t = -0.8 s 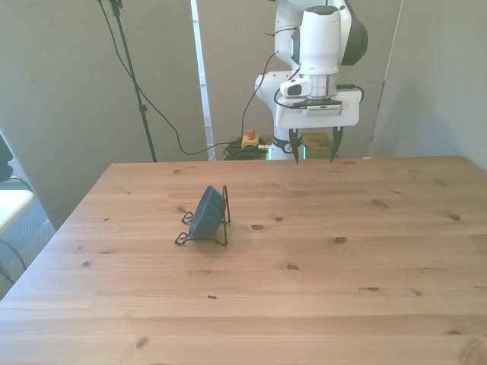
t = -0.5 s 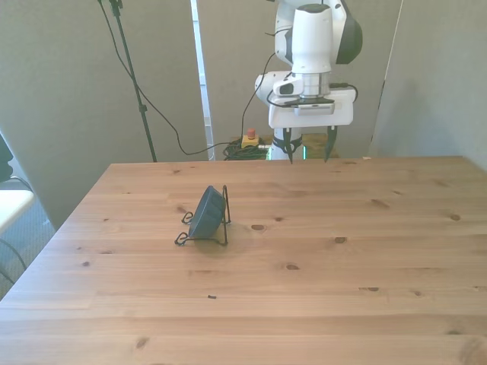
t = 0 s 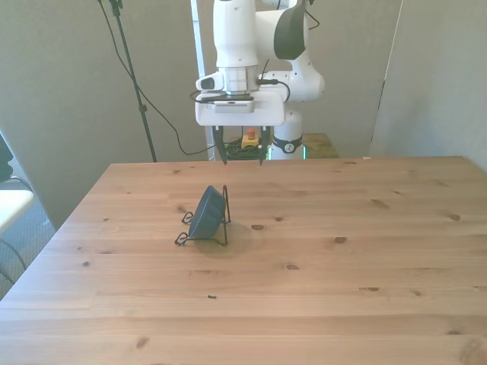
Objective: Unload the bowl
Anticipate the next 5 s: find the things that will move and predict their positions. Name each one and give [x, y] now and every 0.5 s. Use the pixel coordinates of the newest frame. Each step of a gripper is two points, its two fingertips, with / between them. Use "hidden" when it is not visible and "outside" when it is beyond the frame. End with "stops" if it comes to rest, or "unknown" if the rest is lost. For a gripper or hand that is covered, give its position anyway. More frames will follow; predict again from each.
dark blue bowl: [208, 214] [208, 214] [208, 214] [208, 214] [208, 214] [208, 214] [208, 214] [208, 214] [204, 211] [185, 200] [187, 187]
gripper: [225, 162]/[257, 163] [201, 163]/[234, 159] [191, 163]/[224, 157] [191, 185]/[224, 175] [200, 199]/[232, 184] [205, 205]/[236, 189] [207, 205]/[235, 189] [215, 204]/[229, 195] [220, 197]/[223, 195] [208, 191]/[208, 191] [194, 162]/[194, 162]

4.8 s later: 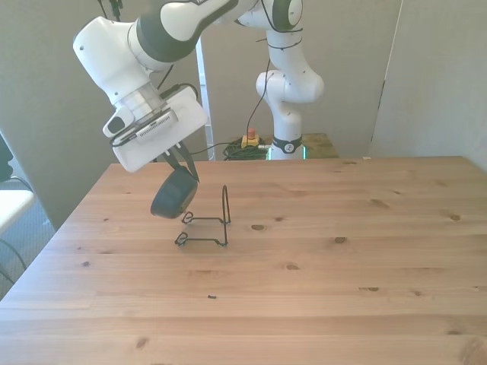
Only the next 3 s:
dark blue bowl: [174, 193] [207, 177] [240, 161] [256, 168] [259, 187] [255, 189] [252, 191]
gripper: [196, 180]/[196, 180] [216, 140]/[216, 140] [258, 142]/[258, 142] [274, 162]/[274, 162] [274, 184]/[274, 184] [271, 186]/[271, 186] [261, 188]/[272, 187]

